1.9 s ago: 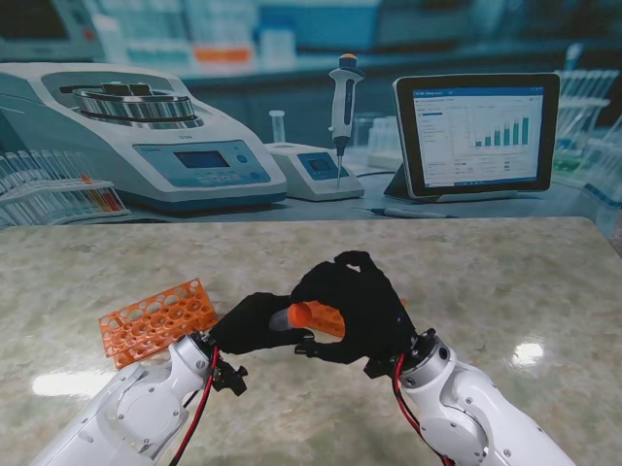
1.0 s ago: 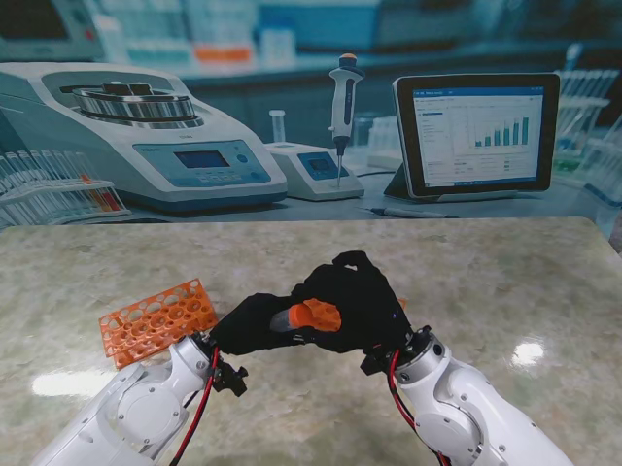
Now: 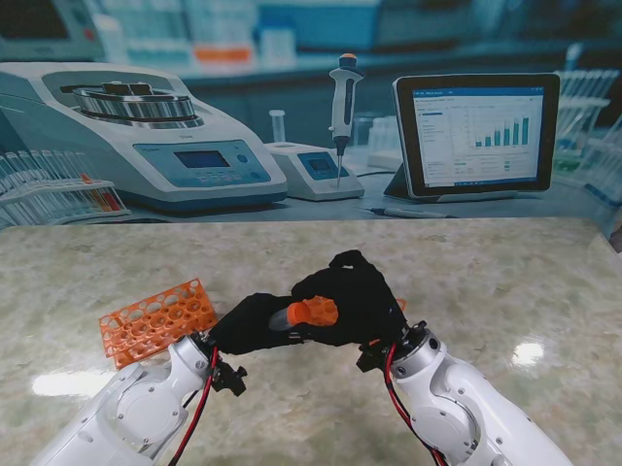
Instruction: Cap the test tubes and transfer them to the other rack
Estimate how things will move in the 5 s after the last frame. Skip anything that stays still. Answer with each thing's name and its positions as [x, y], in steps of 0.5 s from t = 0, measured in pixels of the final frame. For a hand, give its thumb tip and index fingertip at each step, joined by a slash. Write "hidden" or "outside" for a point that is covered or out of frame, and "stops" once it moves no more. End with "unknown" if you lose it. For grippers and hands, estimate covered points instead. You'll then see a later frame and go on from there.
right black-gloved robot hand: [293, 329]/[290, 296] [289, 331]/[287, 298] [287, 334]/[285, 302] [284, 335]/[284, 303] [284, 335]/[284, 304] [285, 336]/[282, 305] [288, 337]/[282, 305] [295, 346]/[288, 304] [298, 343]/[292, 302] [297, 339]/[293, 301] [295, 336]/[293, 300]

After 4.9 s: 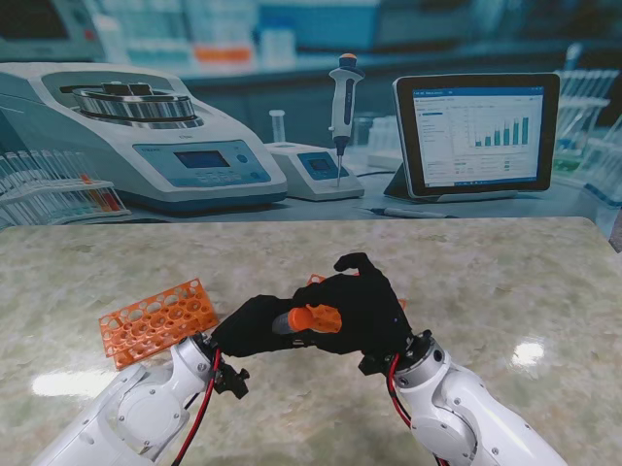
right black-gloved robot hand: [295, 336]/[293, 300] [292, 335]/[294, 301] [287, 334]/[296, 301] [282, 331]/[300, 302] [286, 324]/[301, 299] [294, 322]/[304, 294] [297, 334]/[304, 297] [298, 339]/[302, 299] [296, 336]/[299, 299] [293, 335]/[298, 299] [289, 337]/[296, 302]

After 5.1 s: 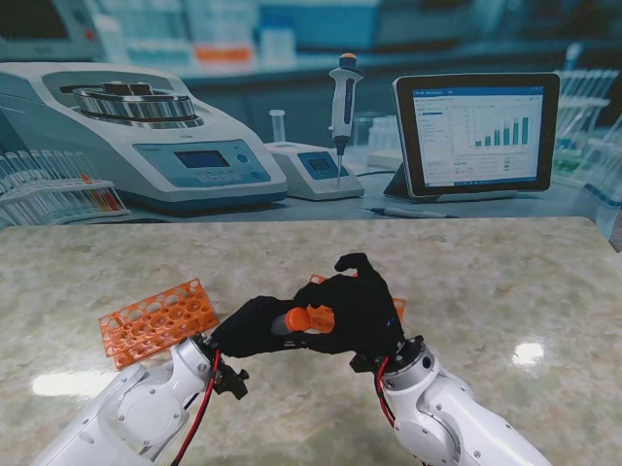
right black-gloved robot hand: [289, 337]/[295, 303] [286, 335]/[299, 303] [284, 332]/[302, 303] [282, 329]/[305, 303] [292, 323]/[305, 297] [300, 337]/[308, 301] [301, 345]/[306, 305] [300, 346]/[302, 308] [297, 342]/[300, 307] [294, 340]/[300, 307] [291, 339]/[302, 308]

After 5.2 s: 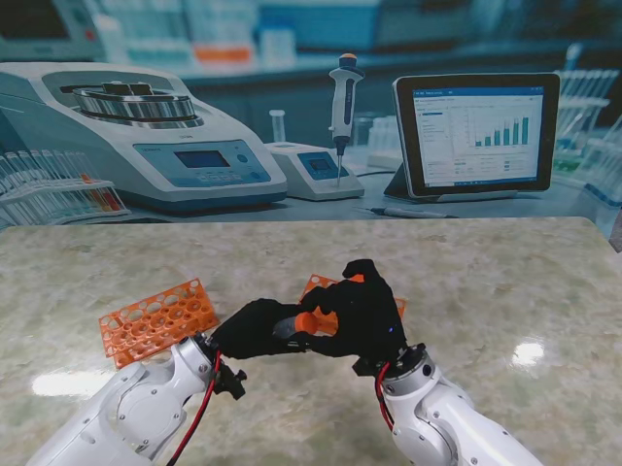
right black-gloved robot hand: [291, 339]/[303, 308] [288, 338]/[306, 309] [288, 336]/[308, 308] [295, 336]/[308, 306] [299, 346]/[308, 306] [297, 351]/[304, 306] [294, 344]/[301, 307] [294, 342]/[302, 307] [291, 338]/[306, 308] [290, 337]/[315, 312] [292, 334]/[323, 317]

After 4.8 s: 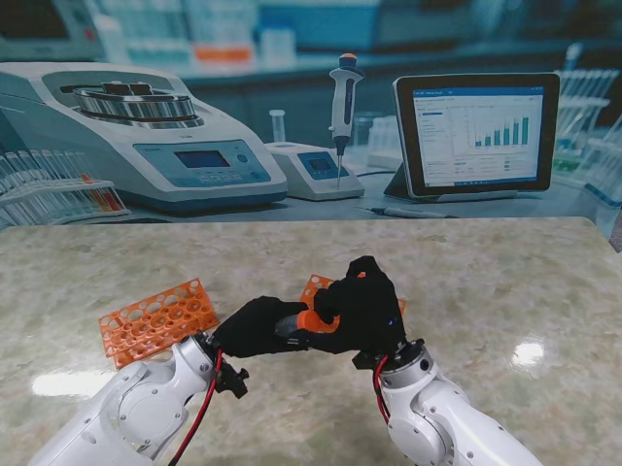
right black-gloved robot hand: [291, 336]/[324, 318] [295, 329]/[321, 314] [298, 341]/[308, 306] [297, 341]/[306, 305] [294, 340]/[305, 304] [291, 338]/[308, 306] [288, 338]/[314, 311] [289, 337]/[321, 318] [293, 341]/[313, 311] [296, 348]/[302, 304] [289, 345]/[286, 313]

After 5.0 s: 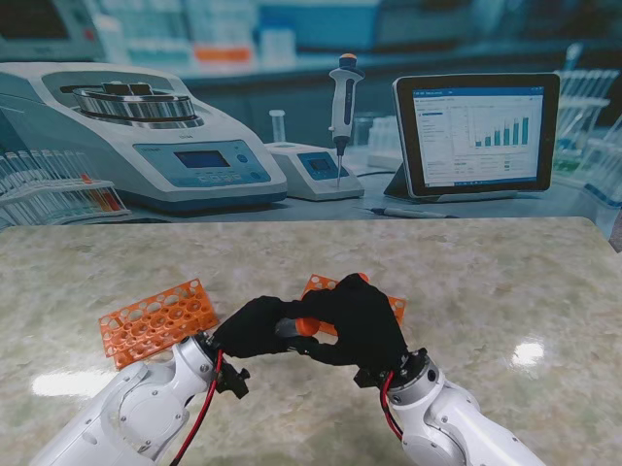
clear test tube with orange cap: [296, 326] [295, 330] [295, 335] [295, 337] [296, 336] [296, 337] [297, 337] [298, 340] [301, 344] [310, 350] [328, 351]
left black-gloved robot hand: [315, 344]/[313, 311] [314, 347]/[313, 314] [312, 352]/[313, 319] [311, 354]/[314, 320] [312, 355]/[315, 320] [312, 355]/[316, 319] [313, 356]/[320, 320] [313, 356]/[324, 321] [314, 354]/[328, 322] [311, 349]/[327, 323] [306, 344]/[322, 320]
right black-gloved robot hand: [289, 345]/[286, 313] [289, 346]/[282, 326] [288, 350]/[278, 337] [289, 351]/[277, 342] [287, 351]/[278, 342] [285, 354]/[278, 344] [284, 355]/[276, 345] [288, 357]/[278, 349] [298, 363]/[282, 354] [308, 368]/[292, 362] [321, 369]/[306, 363]

